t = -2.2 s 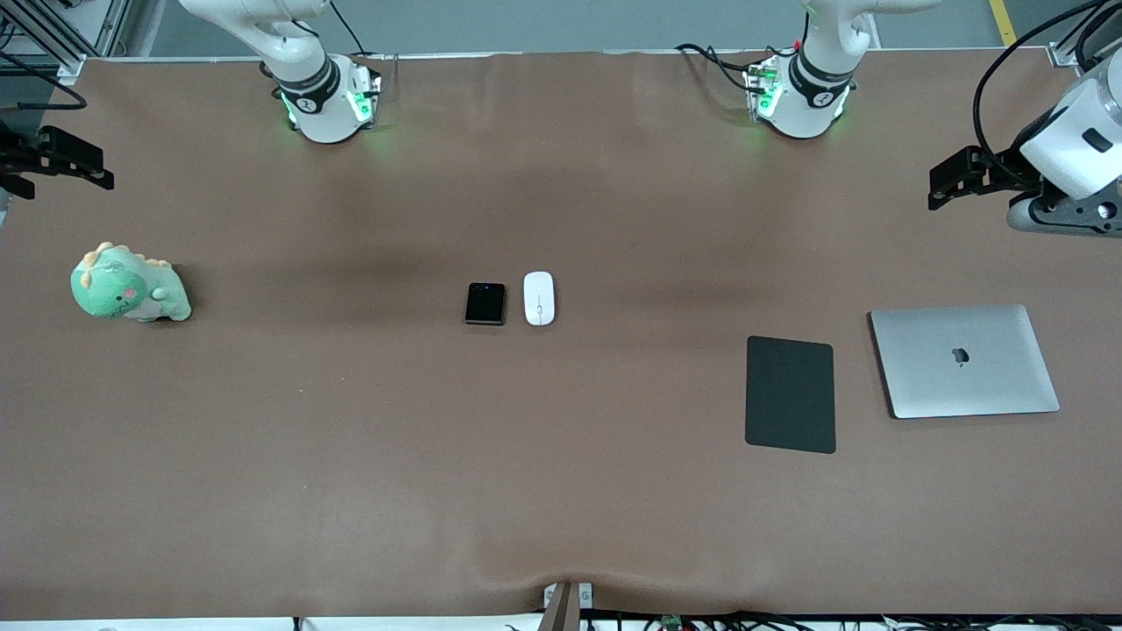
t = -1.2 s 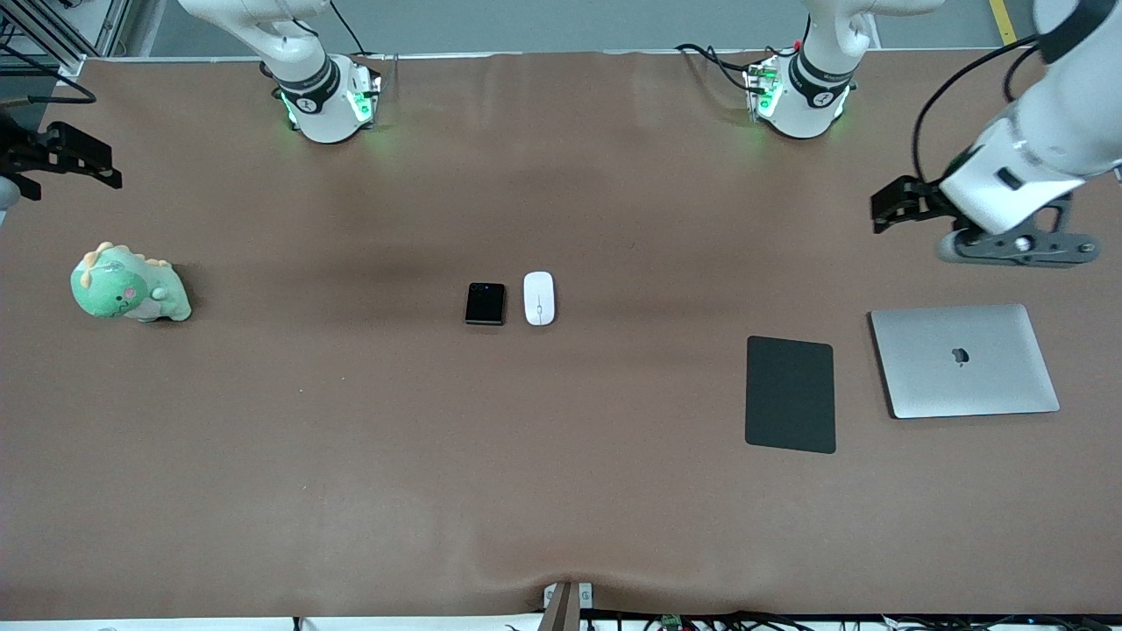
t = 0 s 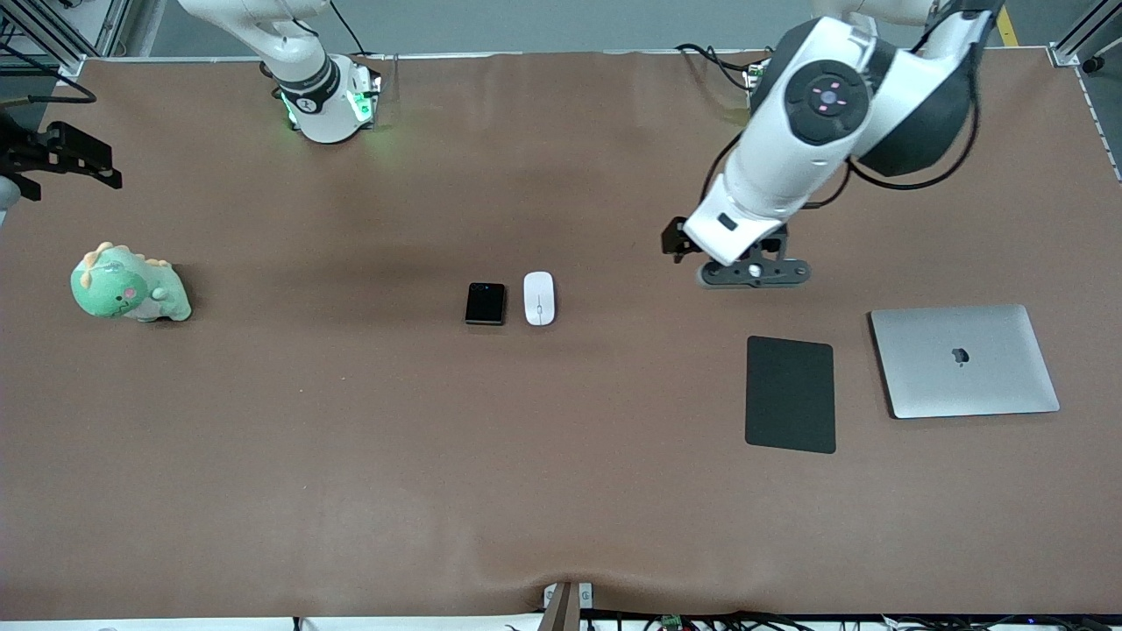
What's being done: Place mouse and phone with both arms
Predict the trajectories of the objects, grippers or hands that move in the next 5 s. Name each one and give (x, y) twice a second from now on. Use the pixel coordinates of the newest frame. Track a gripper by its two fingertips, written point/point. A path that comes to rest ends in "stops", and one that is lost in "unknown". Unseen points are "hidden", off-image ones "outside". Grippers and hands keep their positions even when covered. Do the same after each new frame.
white computer mouse: (538, 298) (538, 298) (538, 298) (538, 298) (538, 298) hidden (538, 298) (539, 299) (539, 301) (550, 304) (622, 310)
robot's left gripper: (676, 258)/(736, 257) (610, 275)/(664, 269) (570, 290)/(619, 277) (544, 305)/(589, 287) (524, 313)/(568, 296) (517, 315)/(562, 301) (514, 311)/(557, 298) (515, 306)/(557, 294) (523, 305)/(550, 298) (525, 309)/(554, 301) (582, 319)/(615, 311)
robot's right gripper: (43, 193)/(118, 181) (42, 193)/(117, 182) (39, 194)/(114, 182) (40, 194)/(115, 183) (40, 194)/(115, 183) (42, 196)/(117, 185) (56, 209)/(129, 197) (84, 226)/(152, 213) (99, 244)/(164, 232) (127, 255)/(188, 244) (247, 273)/(300, 271)

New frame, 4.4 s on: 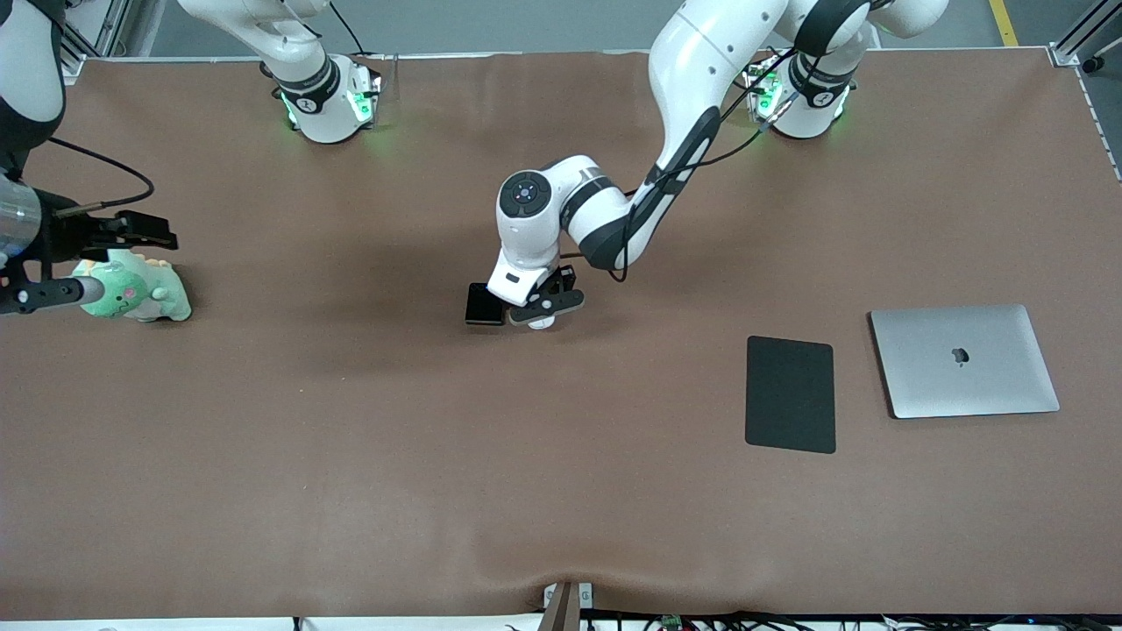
white computer mouse: (540, 303) (612, 309) (684, 314) (751, 321) (783, 337) (795, 355) (801, 372) (805, 384) (806, 394) stops
small black phone: (486, 303) (486, 303) (486, 303) (486, 303) (486, 303) (486, 303) (468, 304) (428, 305) (340, 298) (303, 291) (277, 287)
robot's left gripper: (523, 308)/(551, 300) (571, 318)/(604, 309) (659, 325)/(695, 320) (734, 336)/(771, 334) (764, 352)/(800, 351) (776, 368)/(811, 367) (784, 378)/(818, 378) (788, 392)/(820, 392) (792, 401)/(824, 401) (785, 406)/(833, 405) (818, 391)/(874, 389)
robot's right gripper: (112, 254)/(175, 242) (229, 271)/(283, 267) (356, 284)/(406, 286) (418, 290)/(464, 295) (458, 301)/(501, 306) (465, 302)/(507, 306) (468, 300)/(503, 304) (410, 291)/(447, 302) (327, 289)/(364, 298) (286, 286)/(322, 292) (260, 284)/(295, 286)

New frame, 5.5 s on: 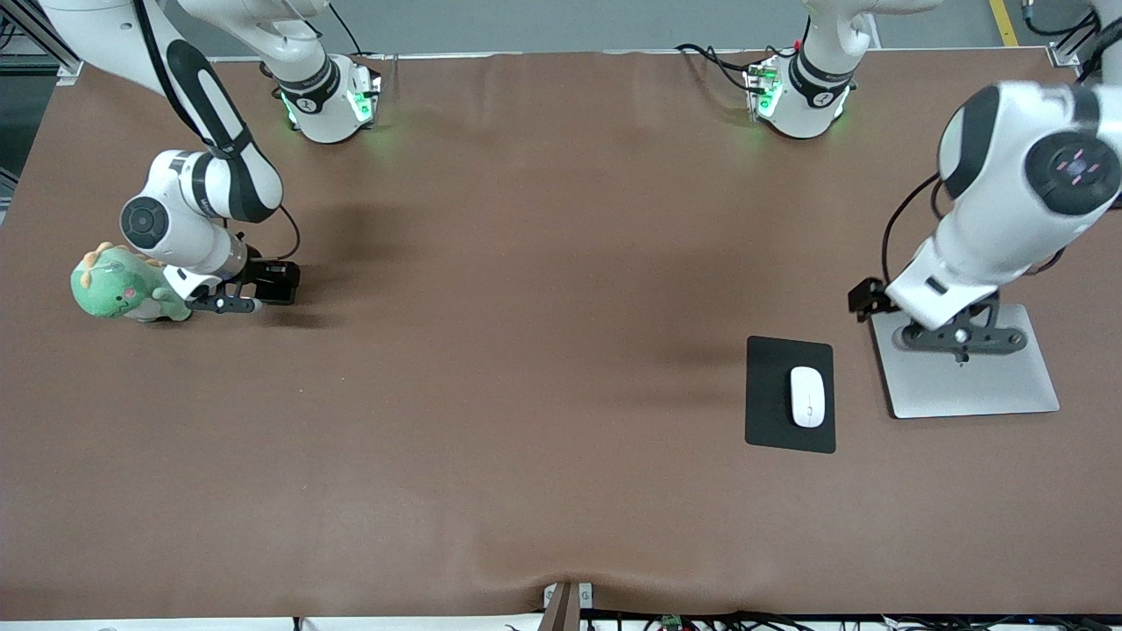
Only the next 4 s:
robot's left gripper: (861, 318)/(927, 321) (897, 242)/(970, 245) (932, 196)/(1009, 201) (935, 196)/(1012, 201) (934, 205)/(1012, 210) (936, 206)/(1014, 211) stops
robot's right gripper: (260, 280)/(294, 282) (261, 280)/(301, 282) (224, 301)/(269, 303) (154, 308)/(209, 306) (67, 299)/(136, 292) (32, 264)/(107, 255) (27, 207)/(99, 199) (45, 203)/(115, 194) (34, 203)/(106, 195)

